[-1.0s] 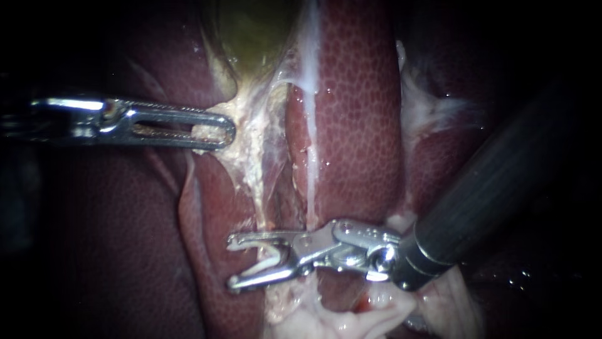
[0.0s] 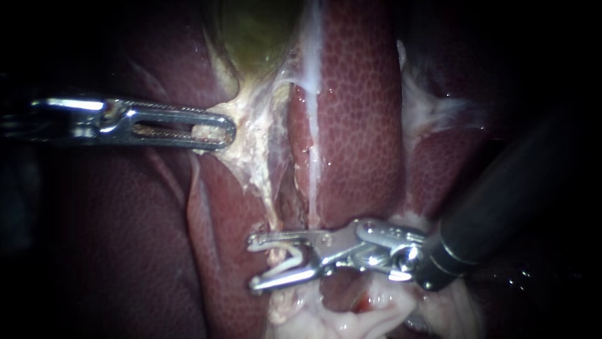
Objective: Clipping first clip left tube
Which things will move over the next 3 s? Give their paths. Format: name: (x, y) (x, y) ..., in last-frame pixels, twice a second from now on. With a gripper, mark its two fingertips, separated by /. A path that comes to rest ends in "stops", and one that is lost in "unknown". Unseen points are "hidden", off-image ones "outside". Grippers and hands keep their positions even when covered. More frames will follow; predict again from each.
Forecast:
white surgical clip: (278, 260) (320, 228) (305, 239) (290, 250) (279, 258) (272, 259) (265, 261)
pale cystic duct tube: (275, 225) (272, 226) (266, 226) (260, 226) stops
right gripper: (249, 241)/(251, 285) (290, 209)/(293, 253) (276, 220)/(277, 264) (263, 232)/(261, 275) (251, 240)/(250, 283) (242, 243)/(244, 286) (232, 246)/(238, 289)

